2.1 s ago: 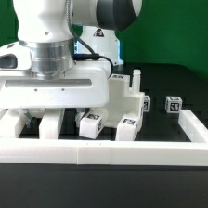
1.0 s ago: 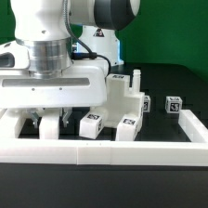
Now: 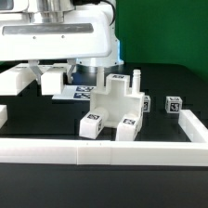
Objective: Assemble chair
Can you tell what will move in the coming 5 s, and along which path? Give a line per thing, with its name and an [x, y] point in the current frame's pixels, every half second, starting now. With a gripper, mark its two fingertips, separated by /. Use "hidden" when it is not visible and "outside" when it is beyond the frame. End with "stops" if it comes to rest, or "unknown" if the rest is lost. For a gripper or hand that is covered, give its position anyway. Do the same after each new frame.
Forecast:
white chair backrest: [36, 76] [46, 68] [69, 56] [104, 53] [108, 55] [111, 58] [114, 60] [116, 60] [117, 61] [118, 61] [117, 63]
gripper: [46, 84]/[62, 83] [48, 78]/[63, 78] [71, 54]/[85, 54] [108, 57]/[124, 56] [116, 59]/[132, 59] [117, 62]/[133, 62] [127, 67]/[143, 68] stops

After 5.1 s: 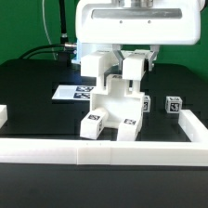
white chair backrest: [117, 63] [116, 64] [115, 69] [112, 79] [111, 84] stops
white chair seat with two legs: [114, 108] [113, 109] [112, 109] [110, 108] [108, 109] stops
gripper: [127, 69]/[144, 69] [126, 70]/[142, 71] [124, 76]/[140, 76] [122, 90]/[137, 91] [120, 93]/[136, 94] [110, 92]/[146, 95] [109, 78]/[147, 81] [126, 43]/[164, 43] [163, 51]/[200, 51] [169, 56]/[205, 55] [179, 62]/outside

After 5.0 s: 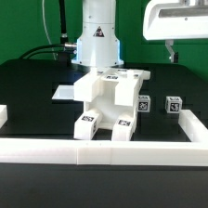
white chair backrest: [110, 84] [110, 84] [110, 84] [110, 84] [110, 84] [110, 84] [110, 84] [107, 86] [103, 88] stops
white chair seat with two legs: [108, 109] [108, 109] [108, 109] [108, 109] [108, 109] [108, 109] [108, 109] [104, 112] [99, 115] [98, 116] [98, 116]
gripper: [179, 62]/outside [176, 76]/[206, 75] [175, 79]/[206, 78] [170, 81]/[201, 80] [172, 76]/[202, 75] [171, 76]/[200, 75] [157, 79]/[185, 79] [137, 81]/[165, 81] [137, 83]/[167, 83] [150, 82]/[179, 82] [165, 86]/[194, 85]

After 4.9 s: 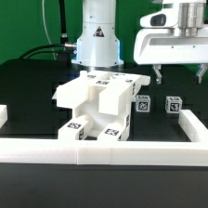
white chair backrest: [101, 89] [103, 88] [104, 86] [106, 84] [106, 84] [106, 84] [106, 84] [106, 84] [106, 84] [105, 85] [104, 87]
white chair seat with two legs: [98, 116] [98, 114] [100, 111] [101, 108] [101, 108] [101, 108] [101, 108] [101, 108] [101, 108] [101, 111] [100, 113]
gripper: [166, 85]/[194, 84] [166, 91]/[194, 90] [165, 101]/[193, 101] [165, 94]/[194, 93] [156, 77]/[186, 76] [142, 62]/[176, 61] [132, 61]/[166, 60] [110, 56]/[149, 55] [111, 67]/[151, 66] [126, 80]/[164, 79] [121, 82]/[159, 81]

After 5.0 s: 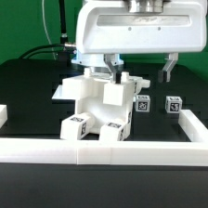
gripper: [121, 82]/[159, 81] [119, 86]/[159, 85] [129, 69]/[169, 68] [159, 65]/[198, 64] [169, 63]/[206, 63] [180, 66]/outside [169, 78]/[202, 78] [167, 81]/[198, 81] [164, 82]/[195, 83] [165, 88]/[195, 90] [164, 92]/[194, 95]

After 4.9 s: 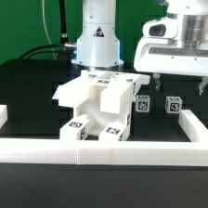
white cube nut with markers: [174, 105] [174, 105] [174, 105] [174, 105] [174, 105] [174, 105] [175, 105] [174, 101] [166, 84] [159, 67] [155, 56]
gripper: [164, 92]/[194, 94] [163, 92]/[193, 95] [161, 93]/[191, 97] [160, 95]/[190, 99] [163, 97]/[193, 102] [163, 102]/[192, 107] [167, 104]/[186, 107] [171, 103]/[184, 106] [176, 72]/[189, 73] [166, 66]/[180, 66] [144, 59]/[160, 59]

